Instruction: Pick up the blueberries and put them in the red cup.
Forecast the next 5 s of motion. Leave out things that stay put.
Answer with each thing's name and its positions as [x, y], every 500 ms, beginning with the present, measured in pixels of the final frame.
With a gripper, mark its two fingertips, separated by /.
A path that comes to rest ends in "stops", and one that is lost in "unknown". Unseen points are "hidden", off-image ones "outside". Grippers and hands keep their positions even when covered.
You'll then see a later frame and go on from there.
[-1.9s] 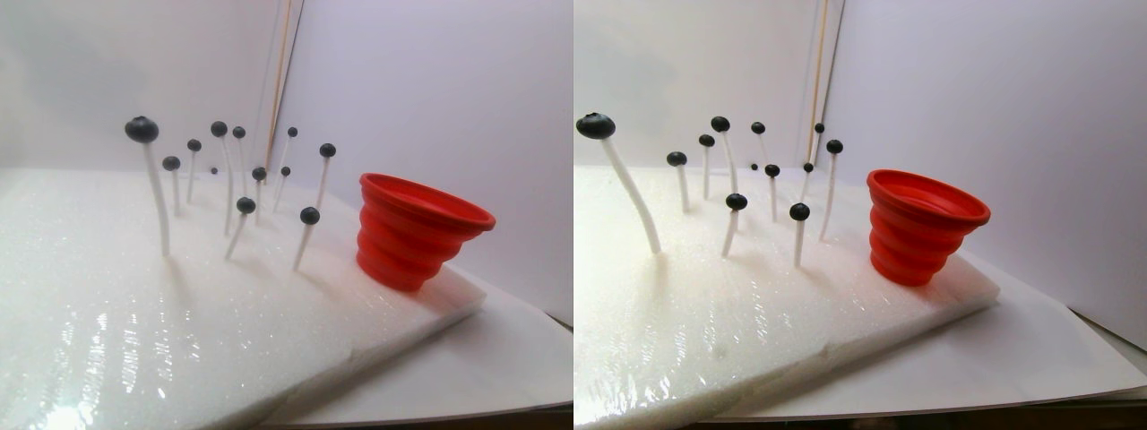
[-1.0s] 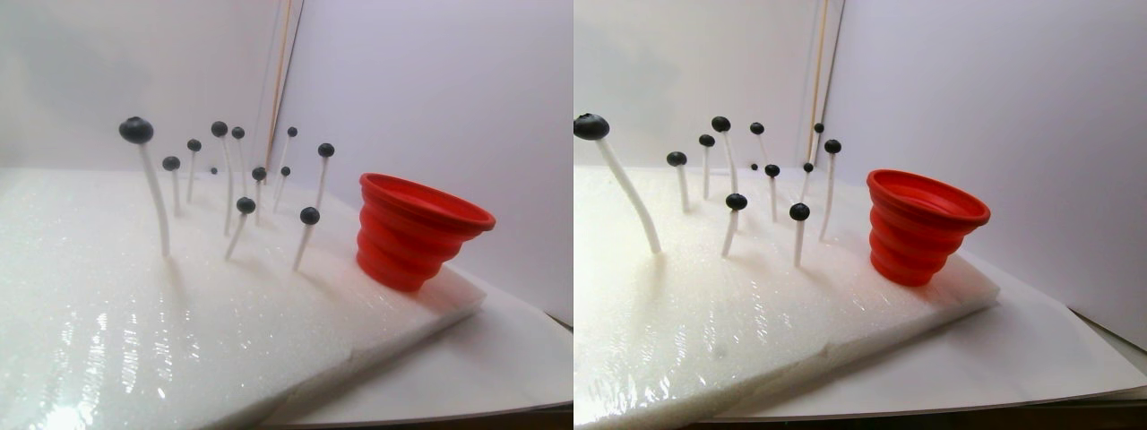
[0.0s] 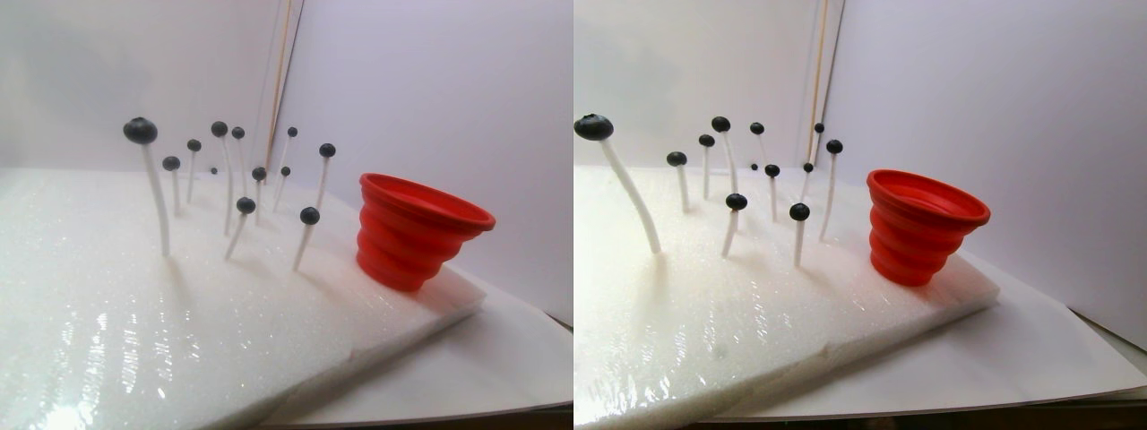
black gripper with pink fingertips: outside outside outside outside outside outside outside outside [133, 37]/[184, 42] [136, 66]/[186, 71] [134, 88]/[183, 95]

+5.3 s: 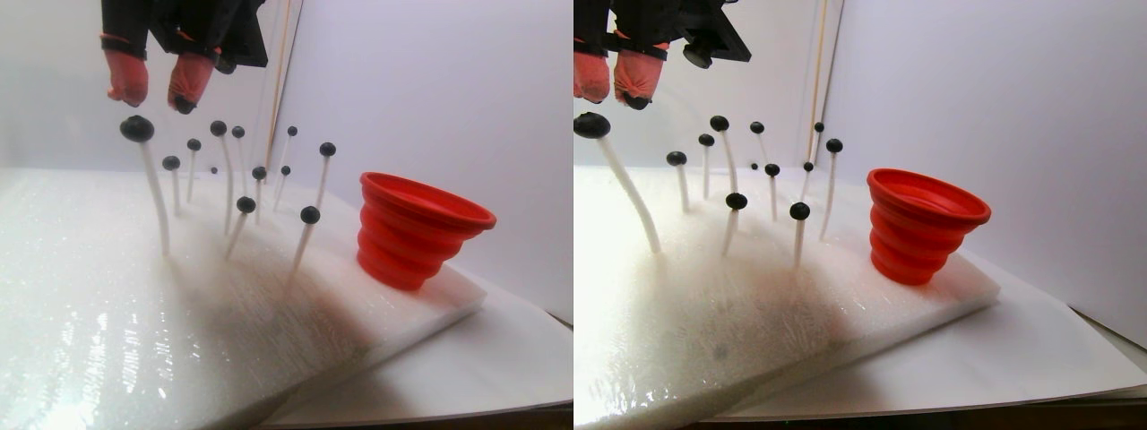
blueberry: [136, 129] [138, 129] [138, 129] [141, 130] [146, 133] [149, 136] [147, 125] [167, 107] [204, 87] [242, 70] [287, 61]
black gripper with pink fingertips: [133, 102]/[181, 109] [115, 118]/[167, 125] [109, 130]/[161, 137] [114, 138]/[163, 145] [124, 145]/[168, 151] [127, 149]/[168, 154] [126, 140]/[167, 145] [148, 123]/[188, 127] [185, 103]/[224, 106] [224, 86]/[261, 87] [267, 79]/[305, 77]

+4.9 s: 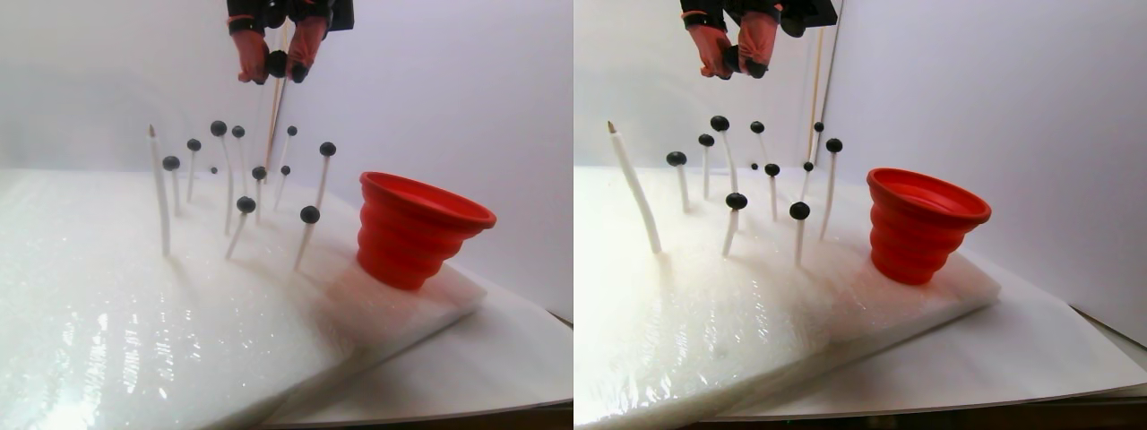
blueberry: [278, 63] [323, 56] [364, 56] [396, 71] [428, 86] [439, 107] [439, 113] hidden hidden hidden hidden
black gripper with pink fingertips: [258, 81]/[296, 79] [305, 72]/[341, 68] [346, 73]/[382, 68] [377, 88]/[414, 82] [409, 102]/[446, 97] [419, 122]/[455, 118] [418, 126]/[457, 123] [403, 129]/[447, 126] [369, 127]/[409, 125] [341, 113]/[379, 111] [322, 122]/[358, 121]

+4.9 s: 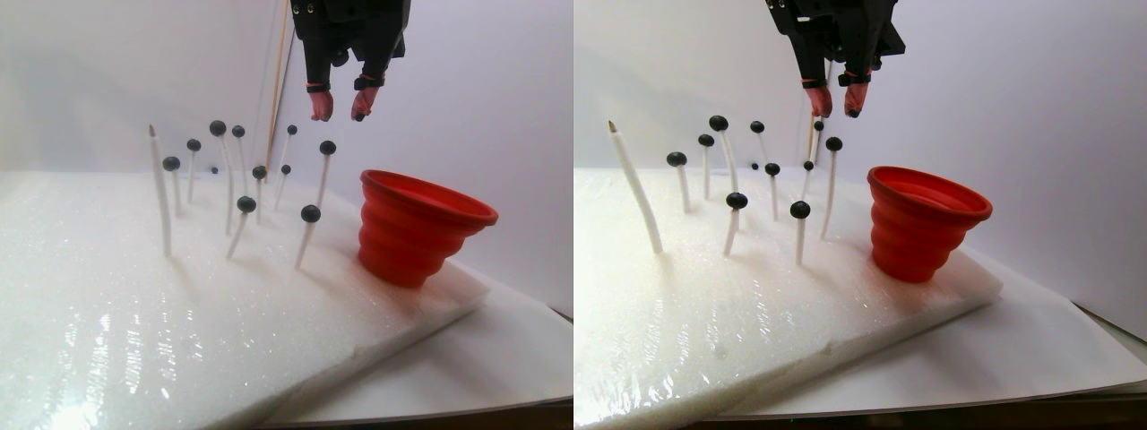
blueberry: [326, 149] [326, 149] [326, 149] [326, 149] [326, 149] [328, 148] [331, 147] [332, 147] [332, 136] [349, 128] [381, 124]
black gripper with pink fingertips: [323, 120]/[358, 118] [317, 130]/[355, 130] [313, 139]/[350, 140] [308, 147]/[344, 149] [310, 151]/[344, 153] [312, 153]/[345, 155] [316, 155]/[346, 157] [317, 156]/[346, 158] [318, 145]/[346, 146] [334, 139]/[362, 138] [365, 137]/[394, 135]

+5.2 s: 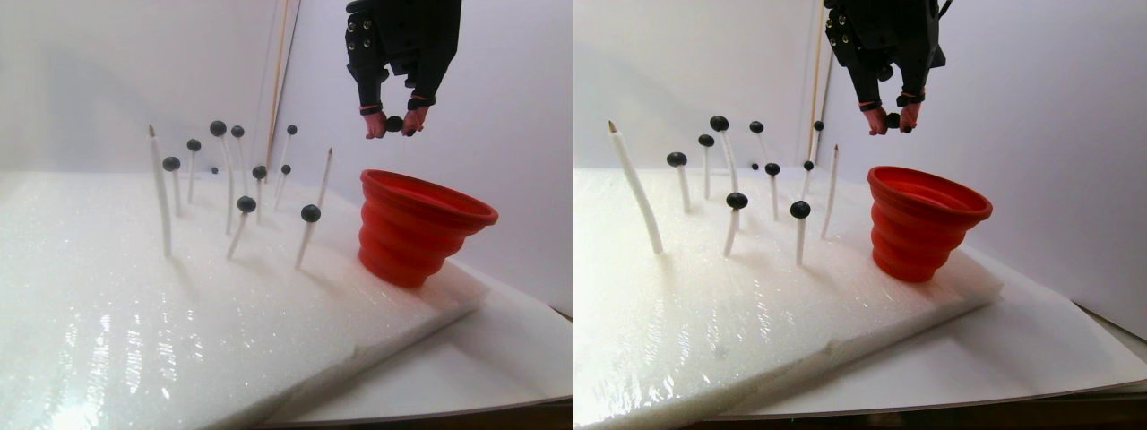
blueberry: [394, 124] [410, 125] [425, 122] hidden hidden hidden hidden hidden hidden hidden hidden
black gripper with pink fingertips: [378, 136]/[409, 134] [394, 140]/[428, 136] [404, 137]/[443, 133] [396, 142]/[441, 138] [380, 141]/[425, 138] [353, 132]/[397, 130] [329, 135]/[372, 134] [316, 145]/[359, 145] [308, 156]/[351, 157] [301, 168]/[342, 170] [298, 182]/[339, 184]

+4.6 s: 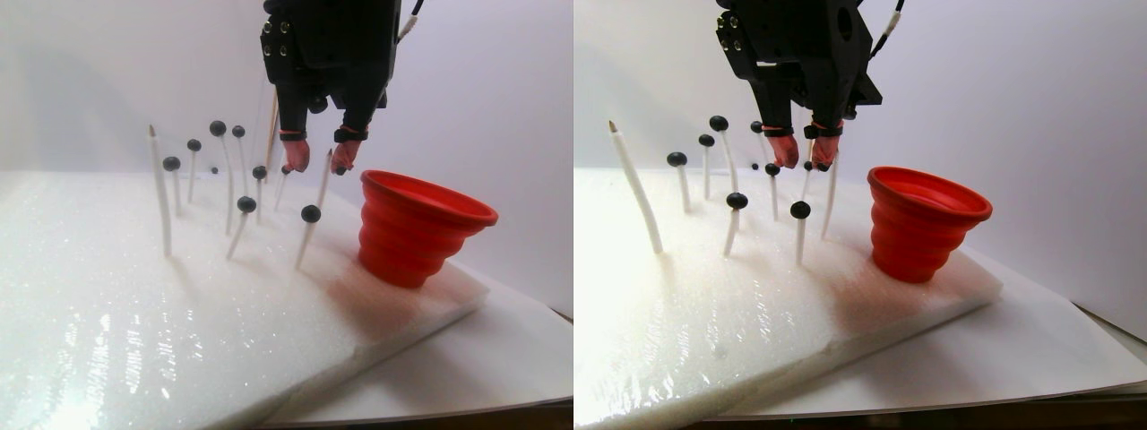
blueberry: [310, 213] [310, 213] [310, 213] [310, 213] [310, 213] [311, 213] [311, 214] [308, 216] [307, 211] [308, 192] [328, 174]
black gripper with pink fingertips: [299, 170]/[341, 172] [297, 185]/[339, 187] [295, 199]/[338, 202] [292, 211]/[335, 215] [290, 217]/[332, 220] [294, 217]/[332, 220] [295, 219]/[329, 222] [292, 222]/[324, 225] [290, 216]/[324, 220] [291, 198]/[324, 202] [311, 182]/[344, 185]

